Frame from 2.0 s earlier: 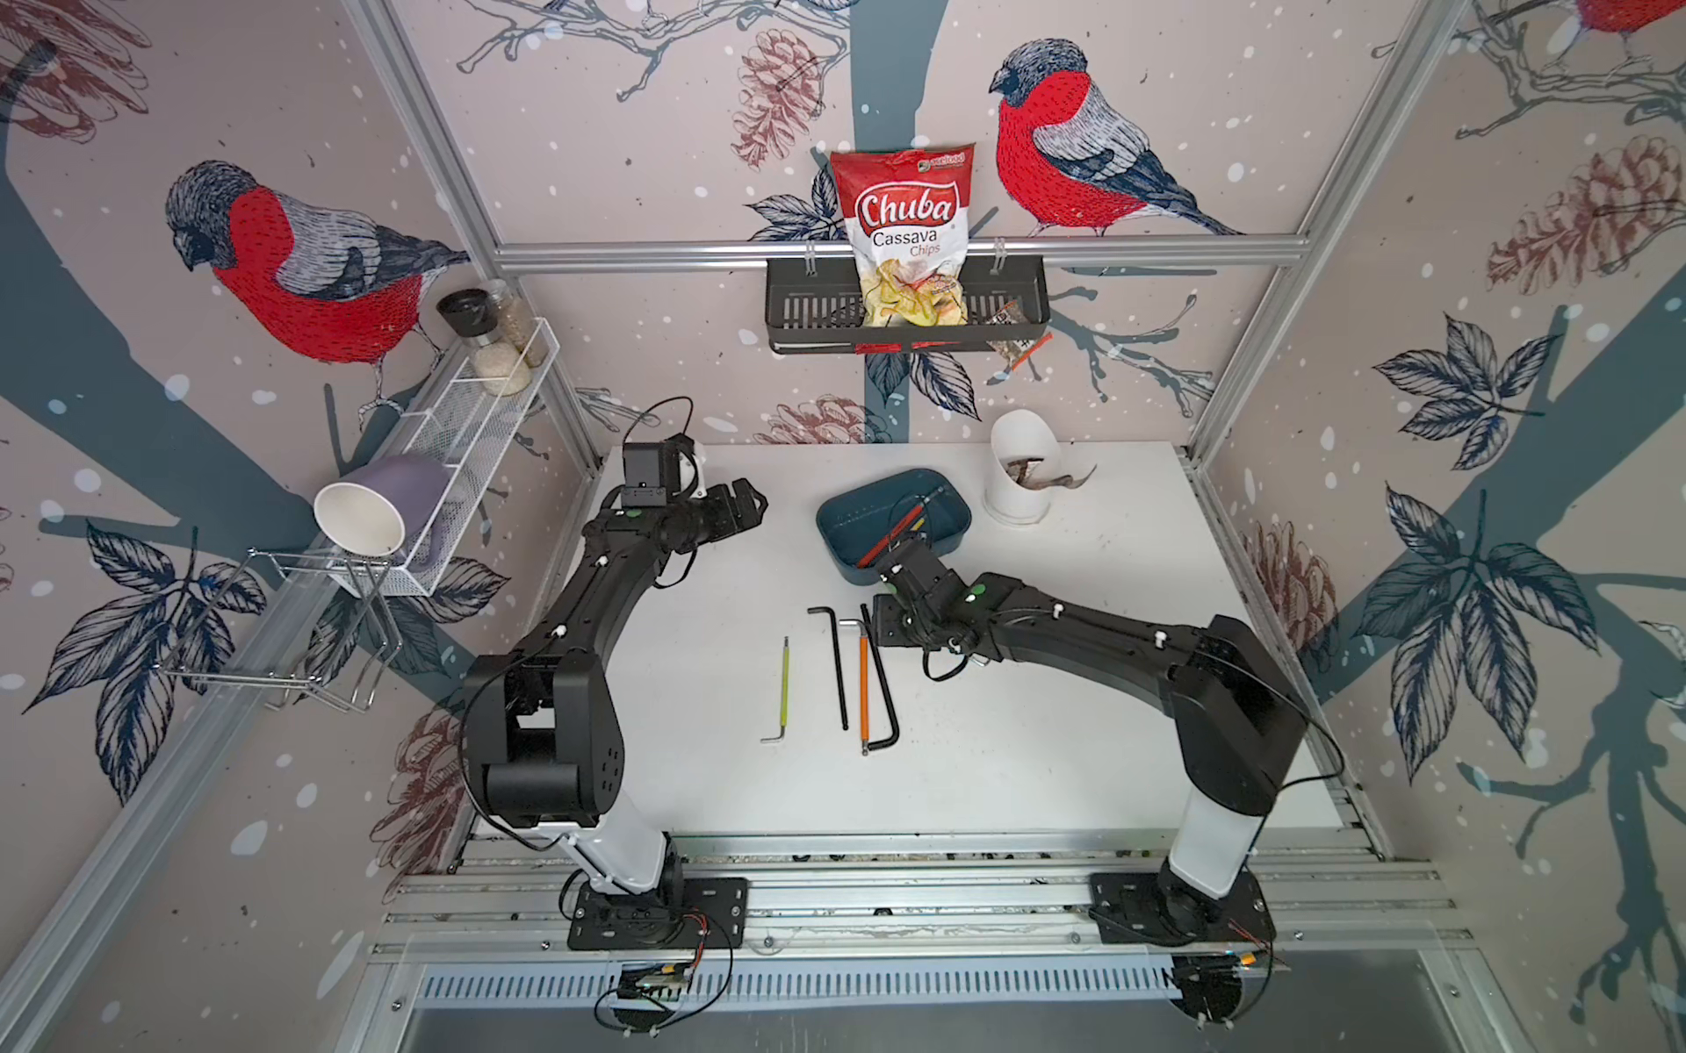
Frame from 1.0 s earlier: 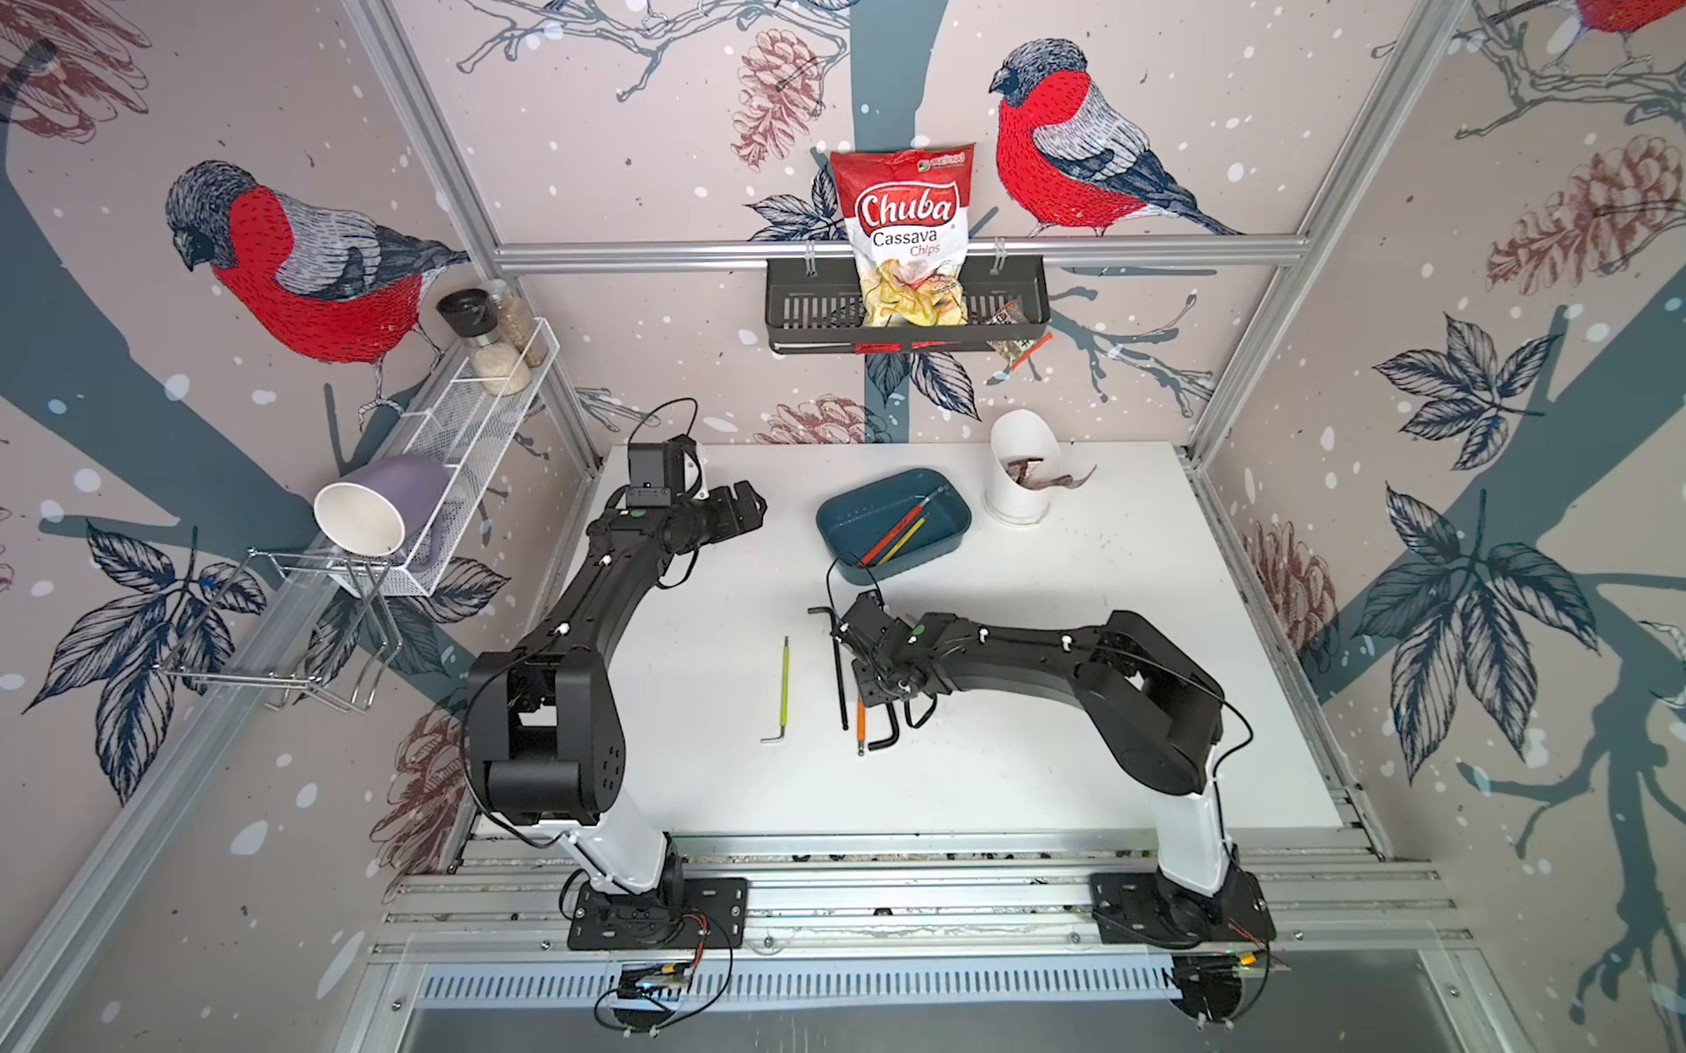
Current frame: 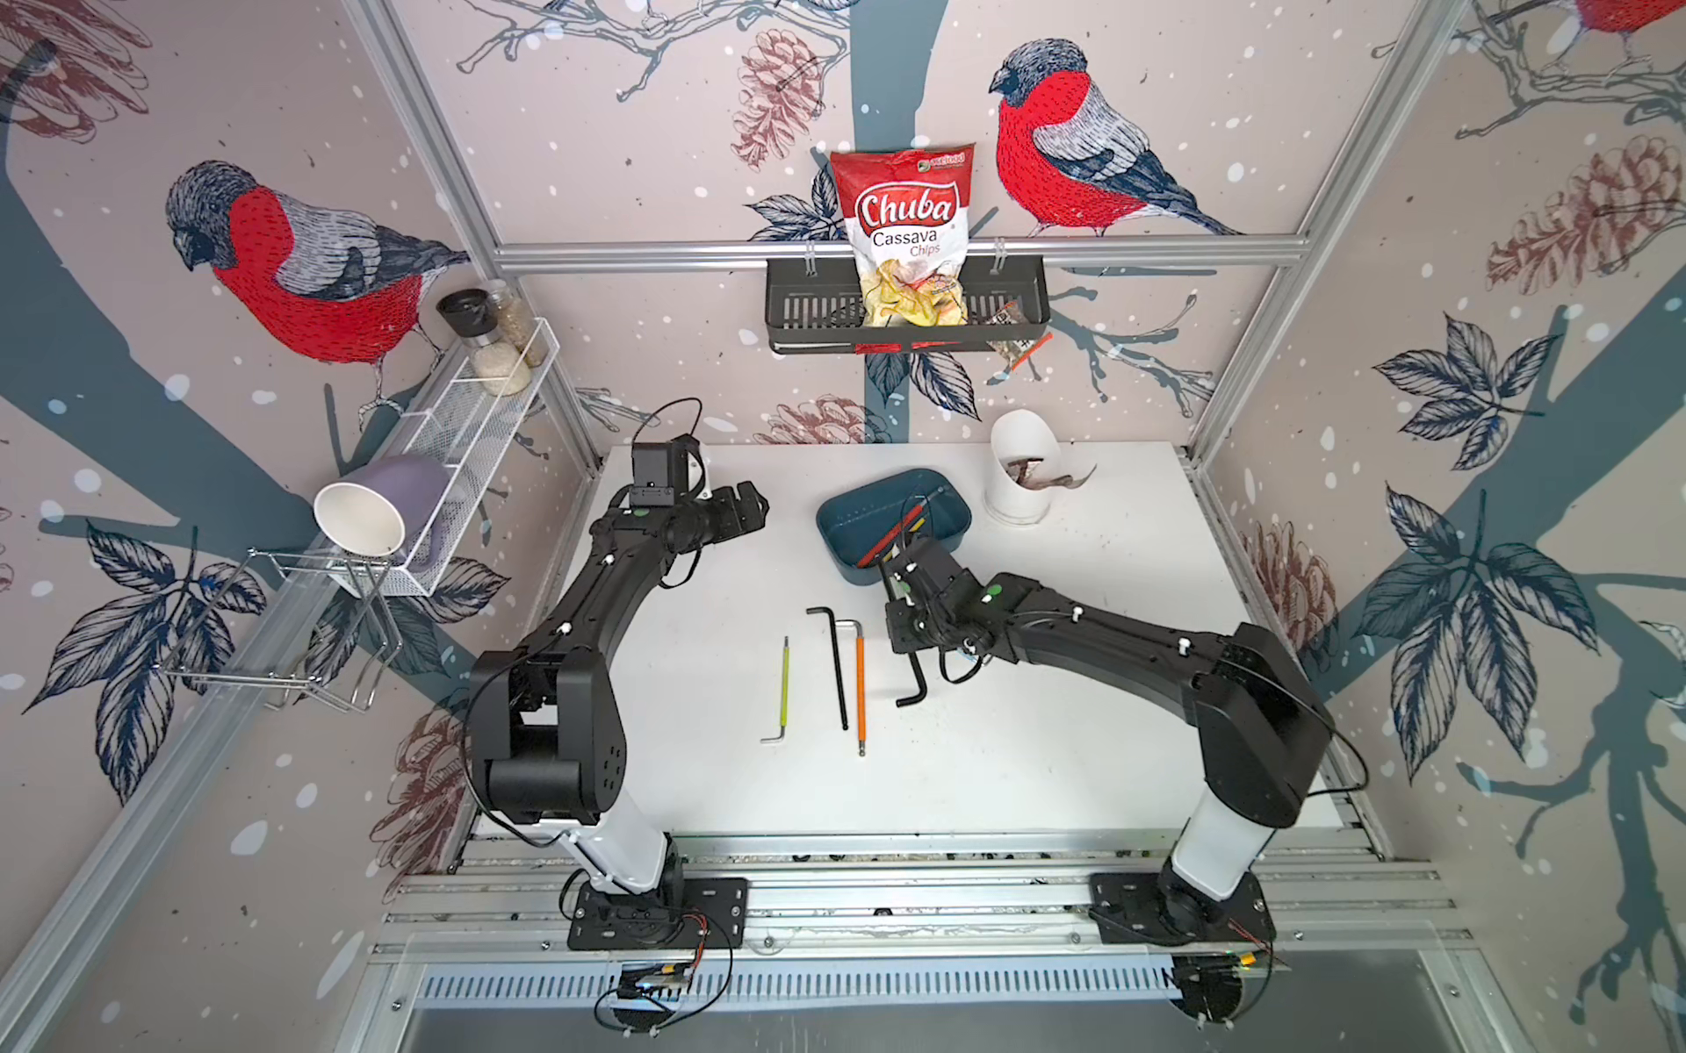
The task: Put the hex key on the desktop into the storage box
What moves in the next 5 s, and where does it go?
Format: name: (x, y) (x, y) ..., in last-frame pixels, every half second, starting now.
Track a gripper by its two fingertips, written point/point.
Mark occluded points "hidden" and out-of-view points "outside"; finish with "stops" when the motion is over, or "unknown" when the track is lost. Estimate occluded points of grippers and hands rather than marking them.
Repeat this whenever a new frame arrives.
thick black hex key: (909, 637) (904, 565) (899, 520) (889, 512) (897, 521) stops
robot's right gripper: (896, 623)/(902, 622) (895, 523)/(900, 524) (896, 508)/(899, 511) (899, 497)/(901, 501) (886, 493)/(899, 524) (868, 456)/(892, 488) (889, 520)/(929, 533) (902, 588)/(945, 583) (920, 623)/(962, 614) (922, 640)/(957, 628) (916, 641)/(923, 638)

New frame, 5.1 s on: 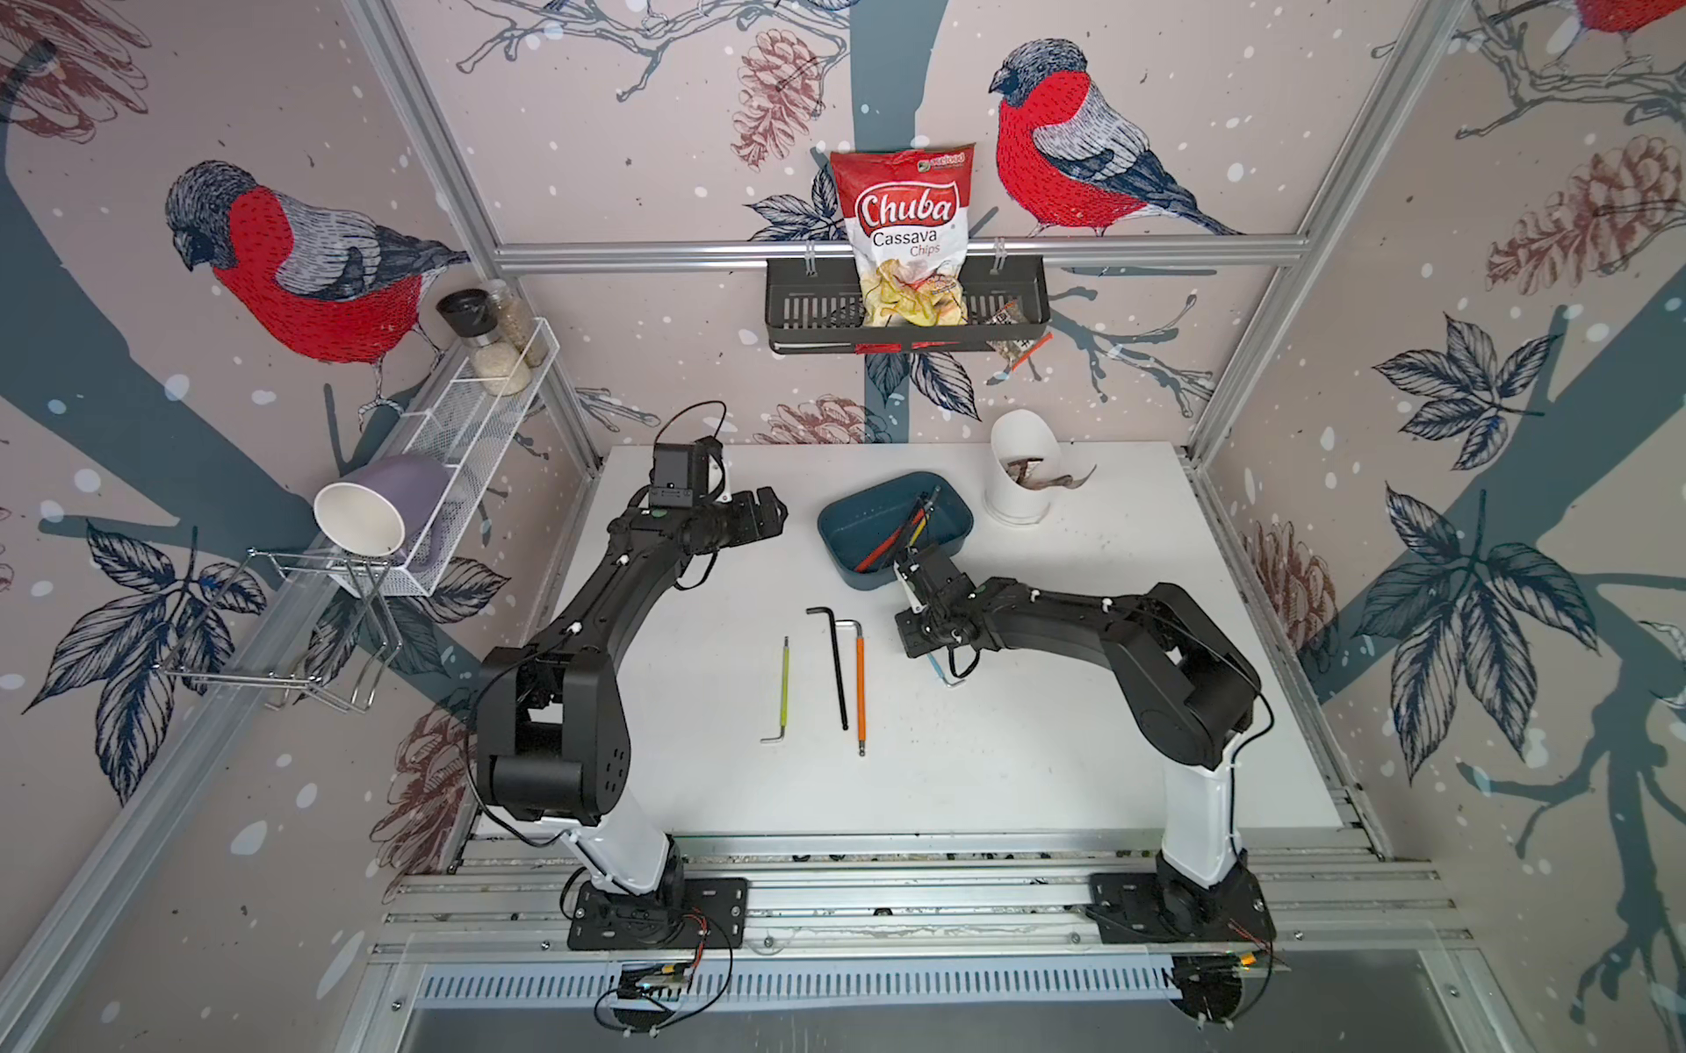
light blue hex key: (935, 653) (922, 669) (885, 663) (885, 663) (885, 663) (894, 668) (906, 669) (911, 615) (888, 521) (880, 537) (880, 540)
robot's right gripper: (915, 638)/(915, 638) (900, 636)/(902, 636) (899, 582)/(900, 582) (872, 647)/(901, 627) (869, 678)/(895, 650) (860, 663)/(871, 651) (869, 653)/(872, 651) (880, 596)/(882, 594) (855, 508)/(858, 505) (875, 536)/(881, 527) (866, 538)/(886, 511)

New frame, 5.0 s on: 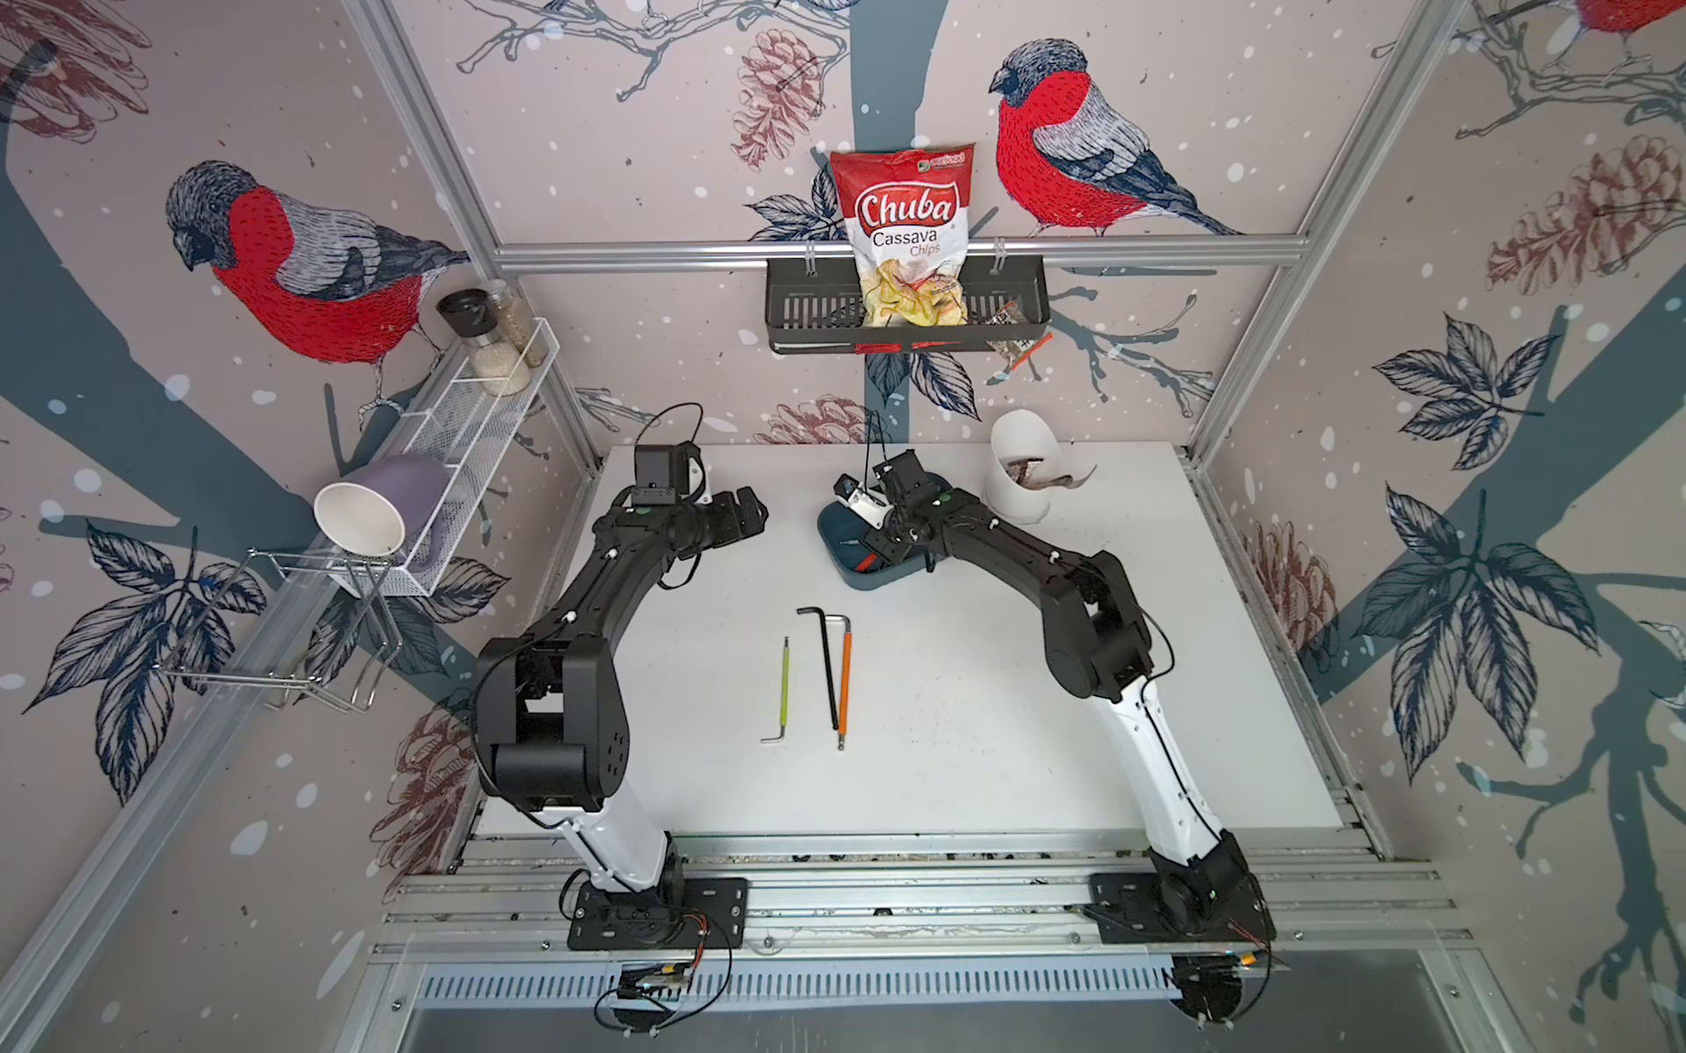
orange hex key: (843, 679) (843, 679) (843, 679) (844, 679) (846, 679) (851, 678) (863, 669) (870, 658) (893, 575) (894, 526) (883, 513)
robot's right gripper: (867, 542)/(885, 515) (844, 517)/(882, 505) (840, 648)/(877, 649) (830, 669)/(864, 668) (846, 672)/(878, 672) (855, 665)/(873, 665) (864, 664)/(870, 665) (873, 647)/(878, 649) (890, 550)/(895, 553) (911, 505)/(914, 509) (894, 486)/(896, 490)

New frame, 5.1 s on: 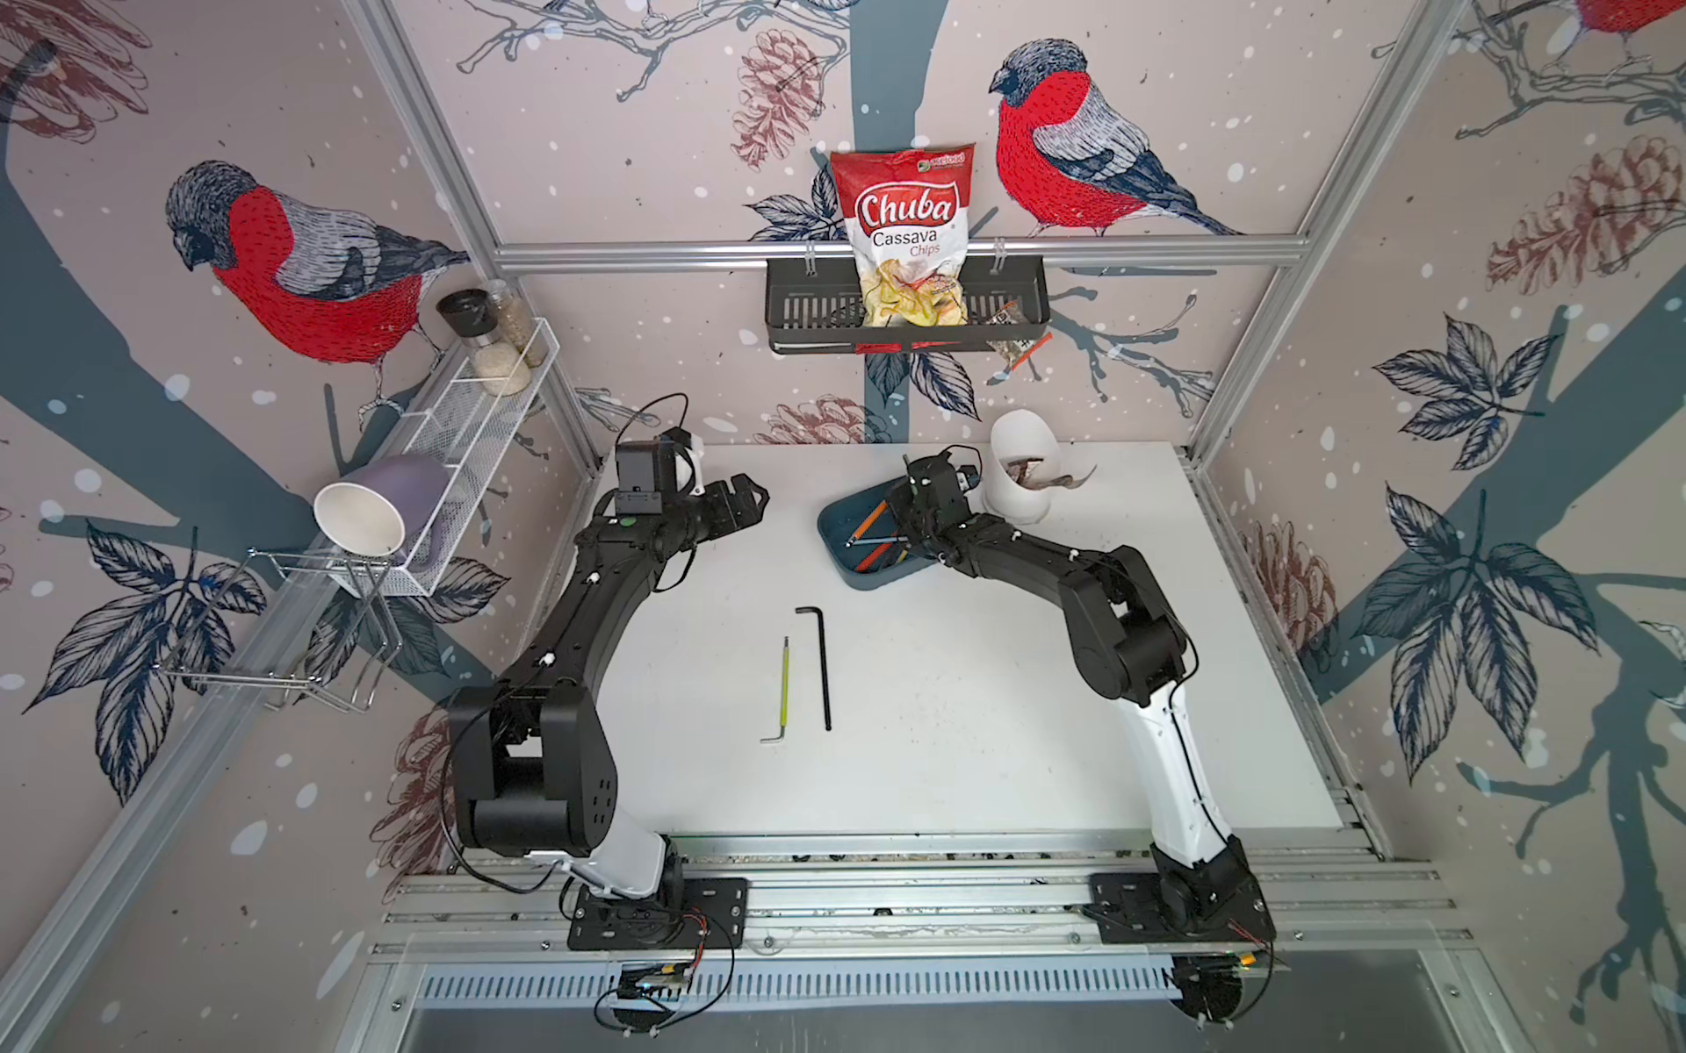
slim black hex key: (819, 663) (819, 663) (819, 663) (819, 663) (819, 663) (820, 663) (824, 661) (848, 632) (863, 557) (879, 493) (887, 520)
robot's right gripper: (891, 490)/(894, 495) (892, 487)/(905, 510) (903, 475)/(925, 491) (838, 621)/(867, 623) (811, 669)/(840, 665) (814, 677)/(831, 673) (821, 669)/(825, 669) (843, 650)/(847, 651) (873, 548)/(876, 551) (879, 493)/(881, 496) (878, 516)/(888, 530)

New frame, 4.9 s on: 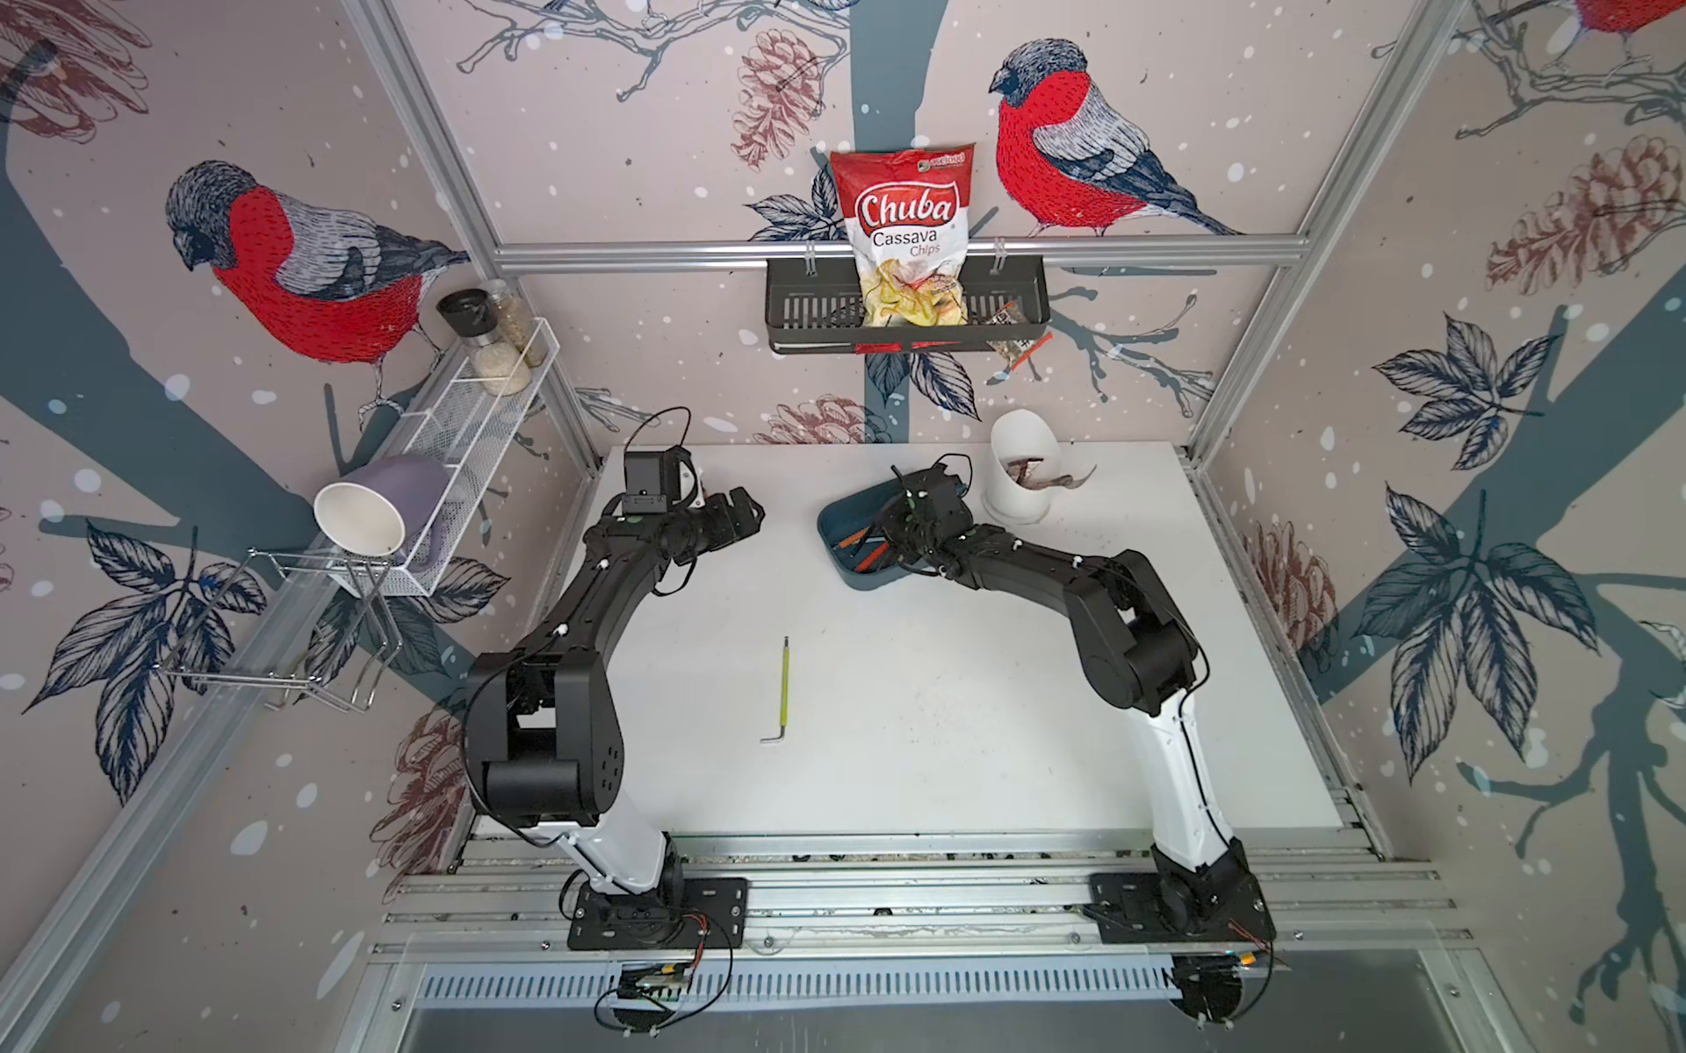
lime green hex key: (782, 690) (782, 690) (782, 690) (782, 690) (782, 690) (785, 679) (843, 663) (817, 620) (806, 603) stops
robot's left gripper: (713, 534)/(762, 512) (711, 532)/(760, 510) (687, 531)/(733, 504) (677, 530)/(722, 501) (676, 529)/(722, 500) (675, 530)/(721, 501) (674, 531)/(720, 502) (674, 537)/(721, 508) (658, 537)/(706, 507) stops
robot's right gripper: (876, 511)/(881, 519) (860, 487)/(880, 512) (806, 594)/(837, 605) (769, 664)/(797, 664) (783, 681)/(793, 680) (788, 670)/(792, 670) (843, 646)/(846, 647) (891, 519)/(891, 520) (809, 536)/(832, 536) (796, 606)/(818, 591) (797, 621)/(813, 606)

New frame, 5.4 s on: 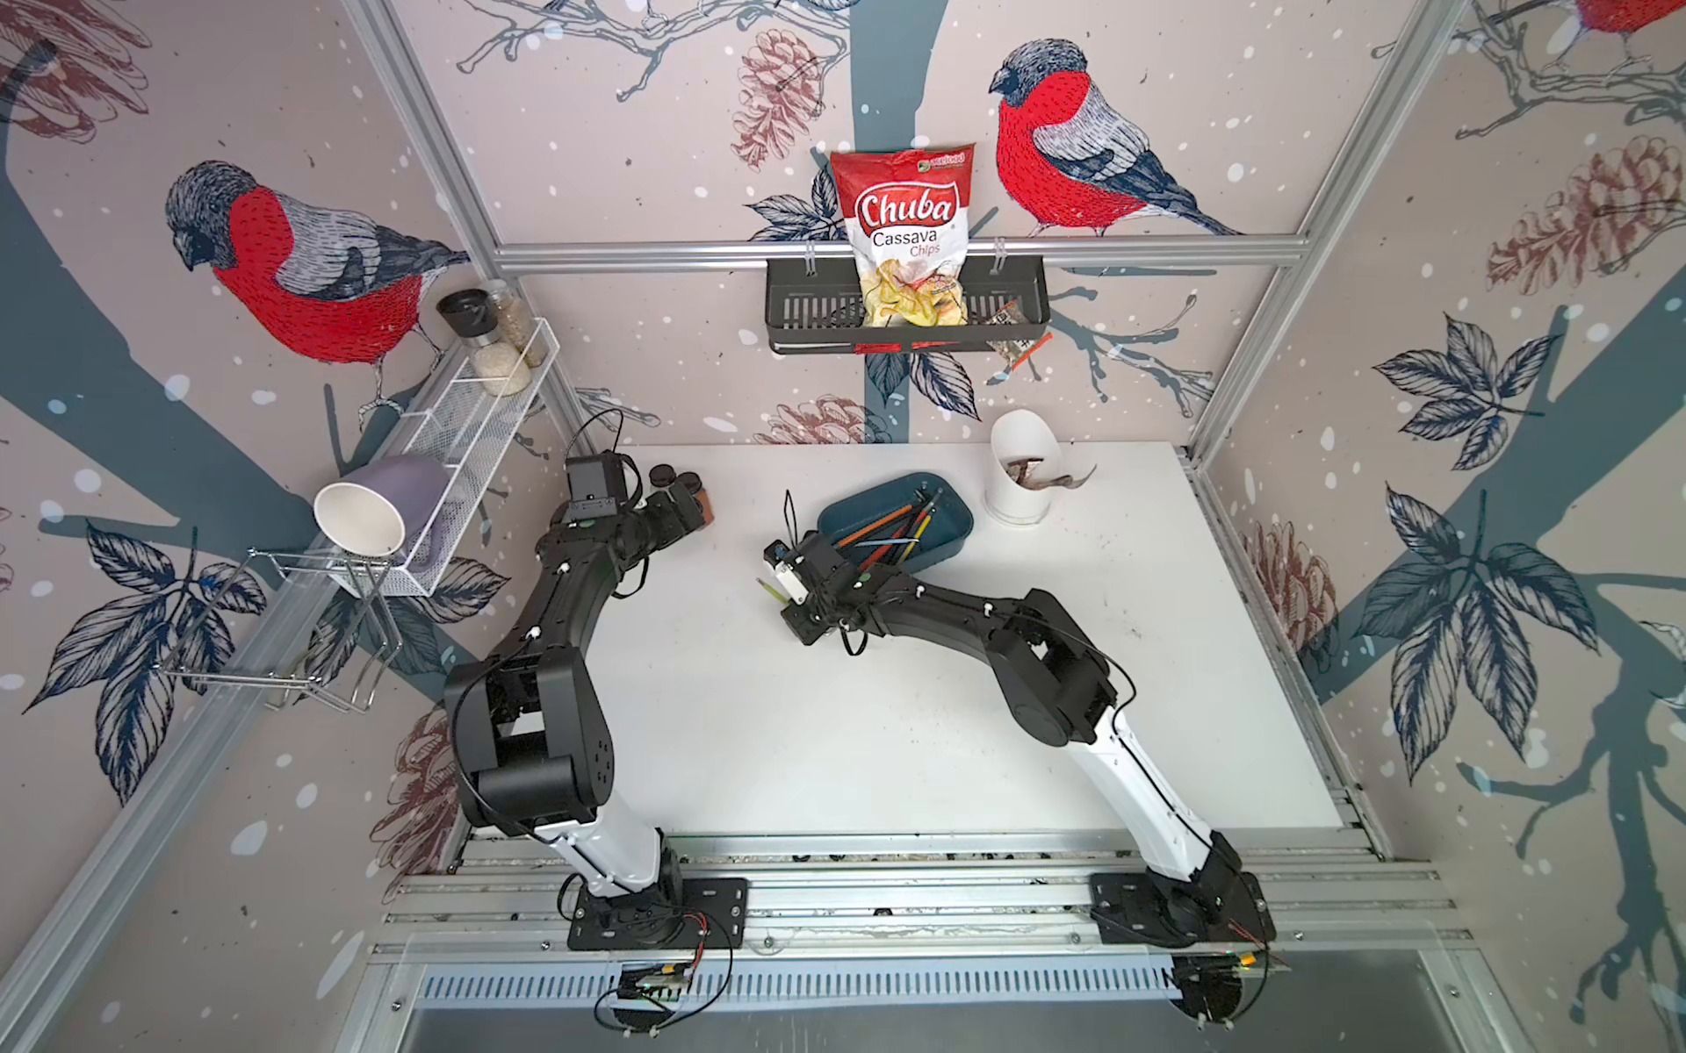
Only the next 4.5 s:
lime green hex key: (801, 608) (798, 619) (817, 563) (888, 514) stops
robot's left gripper: (651, 536)/(699, 506) (651, 537)/(699, 508) (652, 537)/(700, 507) (653, 539)/(701, 509) (640, 548)/(690, 517) (632, 598)/(691, 571) (628, 629)/(691, 610) (649, 600)/(713, 589) stops
robot's right gripper: (798, 623)/(800, 621) (795, 624)/(798, 623) (817, 567)/(819, 566) (891, 509)/(894, 511) (884, 497)/(907, 521) (925, 532)/(983, 544) (1102, 583)/(1172, 603) (1131, 590)/(1197, 610) stops

